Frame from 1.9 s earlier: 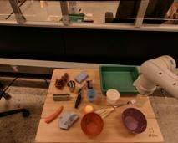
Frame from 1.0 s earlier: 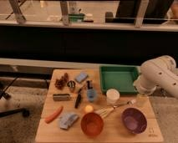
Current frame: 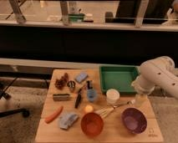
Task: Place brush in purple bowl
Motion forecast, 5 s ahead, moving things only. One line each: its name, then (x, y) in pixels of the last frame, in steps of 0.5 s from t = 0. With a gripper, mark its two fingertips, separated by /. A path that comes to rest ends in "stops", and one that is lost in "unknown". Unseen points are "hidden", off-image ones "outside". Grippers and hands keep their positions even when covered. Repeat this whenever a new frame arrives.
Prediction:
robot's right gripper: (137, 105)/(131, 85) (128, 104)/(123, 84) (122, 103)/(116, 84) (119, 104)/(112, 84) (114, 105)/(108, 86) (108, 108)/(102, 88) (101, 108)/(95, 87) (96, 107)/(91, 87) (93, 107)/(87, 87) (88, 106)/(83, 87) (88, 105)/(82, 86)

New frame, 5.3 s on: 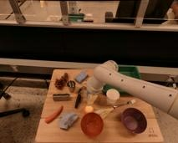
robot's right gripper: (88, 103)/(82, 85) (87, 103)/(81, 85) (84, 102)/(79, 84) (82, 100)/(77, 82) (82, 98)/(76, 81) (82, 97)/(76, 82) (83, 97)/(77, 82) (82, 95)/(78, 85) (81, 92)/(79, 88) stops

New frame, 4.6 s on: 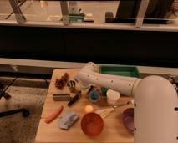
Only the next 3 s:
black-handled brush: (80, 94) (80, 93) (81, 91) (81, 88) (82, 86) (85, 84) (90, 83)
robot's right gripper: (81, 92)/(80, 88) (82, 91)/(80, 87) (82, 89)/(80, 85) (82, 86)/(80, 82) (82, 84)/(81, 80) (87, 81)/(85, 77) (92, 80)/(90, 75)

